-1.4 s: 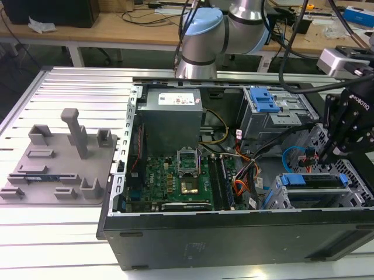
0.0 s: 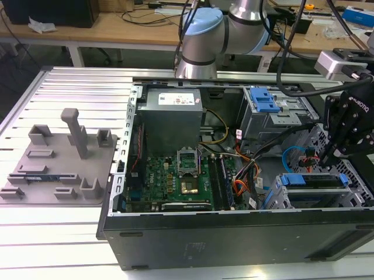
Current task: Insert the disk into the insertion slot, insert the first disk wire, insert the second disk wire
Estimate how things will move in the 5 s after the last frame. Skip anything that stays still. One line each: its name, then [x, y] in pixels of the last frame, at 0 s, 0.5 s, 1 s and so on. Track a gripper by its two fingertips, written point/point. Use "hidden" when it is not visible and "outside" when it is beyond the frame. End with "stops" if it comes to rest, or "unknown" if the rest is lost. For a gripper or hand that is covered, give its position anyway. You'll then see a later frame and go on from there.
black power connector with red and orange wires: [324, 163] [324, 164] [325, 164] [325, 165] [326, 167] [327, 169] stops
gripper: [328, 161]/[330, 164] [328, 162]/[330, 164] [328, 161]/[330, 164] [329, 162]/[331, 165] [330, 164]/[332, 167] [331, 167]/[333, 170] stops

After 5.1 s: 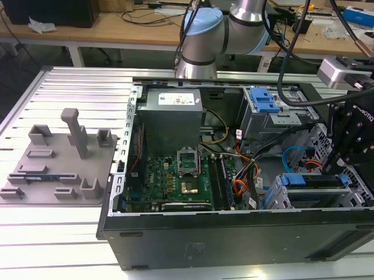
gripper: [331, 169]/[333, 172] [331, 170]/[333, 173] [330, 170]/[332, 173] [330, 170]/[332, 173] [330, 171]/[332, 174] [330, 171]/[332, 174] [329, 171]/[331, 174] [329, 172]/[331, 175] [328, 173]/[330, 176] [326, 169]/[333, 180] [328, 155]/[341, 172]

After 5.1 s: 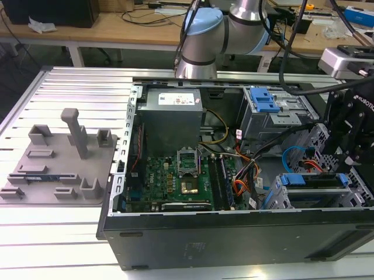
gripper: [328, 155]/[341, 172] [328, 155]/[341, 171] [328, 154]/[342, 171] [328, 154]/[341, 171] [324, 147]/[337, 163] [321, 147]/[335, 161] [325, 145]/[341, 158] [322, 145]/[339, 157] [312, 144]/[328, 156] [309, 145]/[327, 156] [306, 145]/[323, 157]

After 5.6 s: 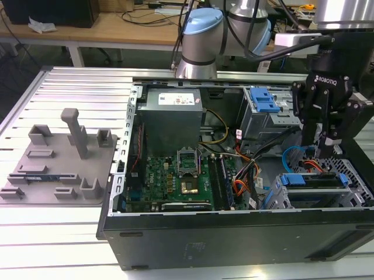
black SATA connector with blue cable: [310, 152] [310, 152] [310, 152] [310, 152] [309, 152] [308, 154] [306, 153] [304, 151] [303, 148] stops
gripper: [307, 146]/[323, 158] [306, 147]/[322, 159] [306, 148]/[319, 157] [306, 149]/[316, 156] [306, 149]/[314, 155] [308, 152]/[311, 154] [308, 152]/[311, 154] [306, 150]/[309, 152] [303, 144]/[305, 146] stops

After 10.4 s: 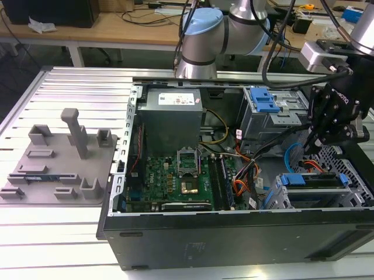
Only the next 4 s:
black SATA connector with blue cable: [308, 151] [310, 155] [313, 159] [315, 162] [317, 165] [317, 167] [318, 169] stops
gripper: [308, 149]/[309, 152] [311, 150]/[312, 153] [313, 154]/[315, 157] [317, 162]/[319, 164] [319, 165]/[320, 168] [320, 167]/[321, 170] stops

